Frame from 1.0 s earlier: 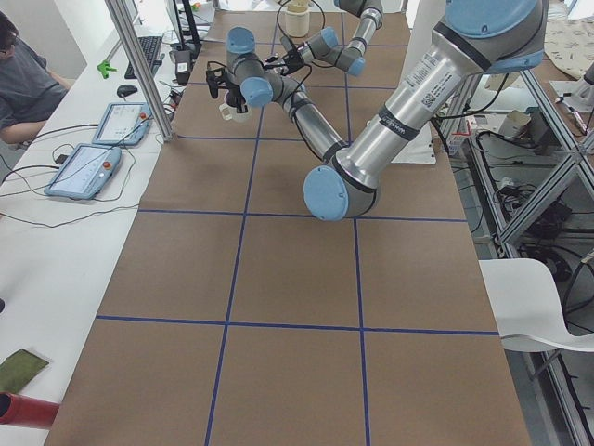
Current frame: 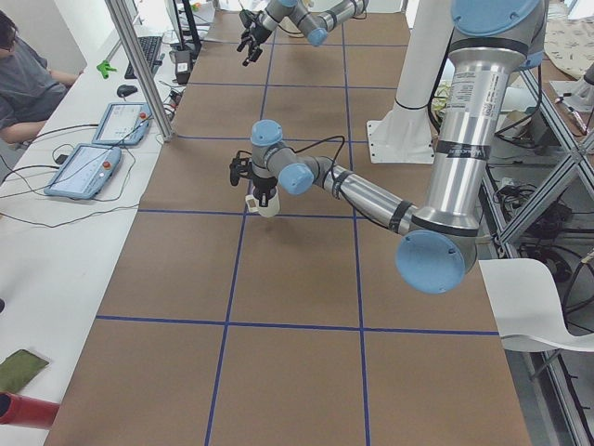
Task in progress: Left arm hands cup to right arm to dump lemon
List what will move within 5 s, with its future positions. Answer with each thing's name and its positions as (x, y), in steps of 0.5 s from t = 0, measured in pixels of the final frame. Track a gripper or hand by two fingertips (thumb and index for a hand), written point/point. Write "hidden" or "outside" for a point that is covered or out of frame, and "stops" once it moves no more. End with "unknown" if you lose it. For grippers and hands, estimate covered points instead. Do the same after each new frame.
white mug: (265, 203) (272, 225) (277, 240) (277, 240) hidden hidden hidden hidden hidden hidden hidden
person's hand: outside outside outside outside outside (91, 61)/(97, 59) (93, 64)/(98, 61) (93, 66)/(100, 63) (93, 69)/(103, 64) (96, 68)/(107, 62) (98, 67)/(110, 61)
robot's left gripper: (264, 205)/(264, 204) (275, 235)/(275, 234) (274, 242)/(275, 239) (264, 251)/(270, 229) (246, 280)/(257, 255) (259, 326)/(272, 296) (267, 329)/(278, 297) (272, 319)/(280, 286) stops
robot's right gripper: (244, 65)/(239, 52) (246, 52)/(241, 41) (247, 38)/(242, 28) (248, 20)/(244, 11) (256, 9)/(252, 0) (273, 6)/outside (289, 10)/(287, 1) (298, 11)/(295, 3) stops

